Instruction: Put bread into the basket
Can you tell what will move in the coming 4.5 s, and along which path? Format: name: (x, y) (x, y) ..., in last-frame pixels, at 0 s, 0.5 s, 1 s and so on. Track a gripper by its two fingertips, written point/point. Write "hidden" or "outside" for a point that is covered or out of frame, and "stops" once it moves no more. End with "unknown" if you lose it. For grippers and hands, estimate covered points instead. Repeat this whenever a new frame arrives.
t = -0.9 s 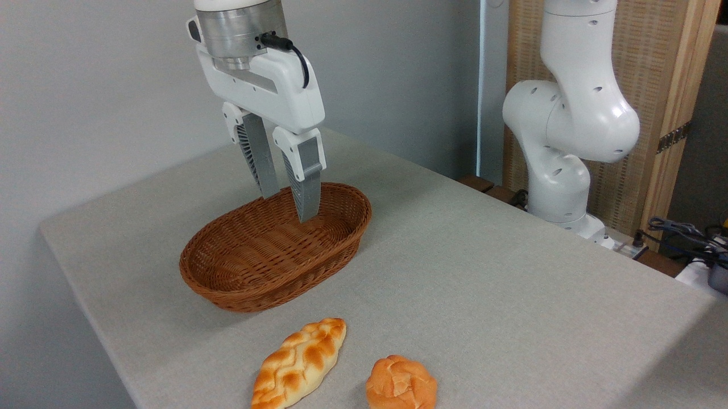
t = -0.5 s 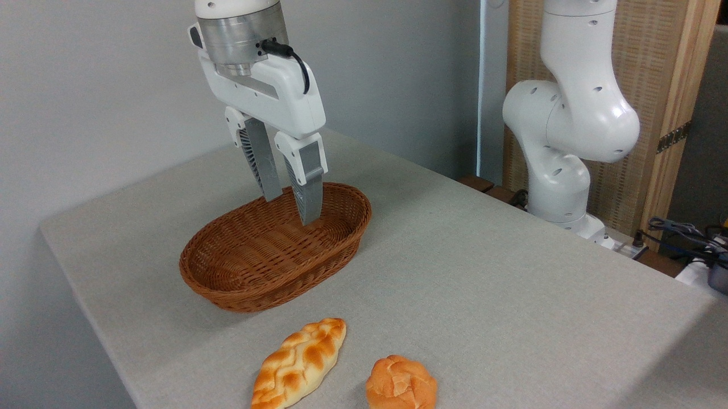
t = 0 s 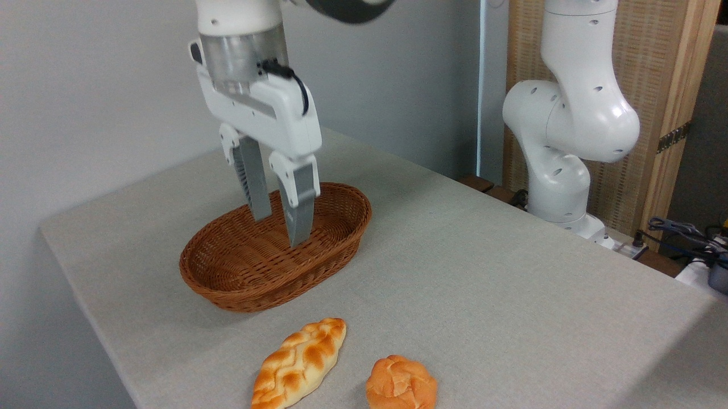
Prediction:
braided bread loaf: (299, 365) (299, 365) (297, 364) (286, 359) (283, 358) (284, 353) (259, 300) (266, 237) (270, 207) (270, 226)
robot gripper: (260, 219)/(297, 247) (266, 307)/(308, 338) (281, 343)/(323, 375) (275, 346)/(315, 382) (278, 351)/(303, 377) (276, 347)/(297, 365) (253, 291)/(271, 307) (260, 233)/(274, 246) (262, 200)/(274, 215) (254, 202)/(270, 227)

